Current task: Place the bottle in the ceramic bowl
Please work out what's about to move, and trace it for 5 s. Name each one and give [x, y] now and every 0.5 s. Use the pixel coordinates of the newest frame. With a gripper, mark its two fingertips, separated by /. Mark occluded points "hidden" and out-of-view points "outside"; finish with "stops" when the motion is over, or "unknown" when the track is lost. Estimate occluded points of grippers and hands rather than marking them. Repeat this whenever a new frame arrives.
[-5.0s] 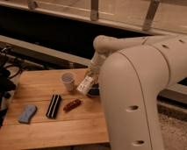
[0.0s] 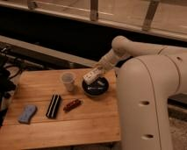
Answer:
small white labeled bottle: [93, 76] [93, 76] [93, 76] [93, 77] [93, 77] [93, 78] [93, 78] [93, 78] [92, 80] [91, 83] [94, 89]
robot's right gripper: [97, 73]/[99, 74] [94, 75]/[95, 76] [94, 77]/[95, 77] [94, 77]/[94, 77] [93, 76]/[94, 78] [90, 75]/[95, 79] [92, 75]/[94, 78] [95, 76]/[99, 80] [92, 73]/[103, 85] [88, 74]/[101, 87] [88, 74]/[98, 84]

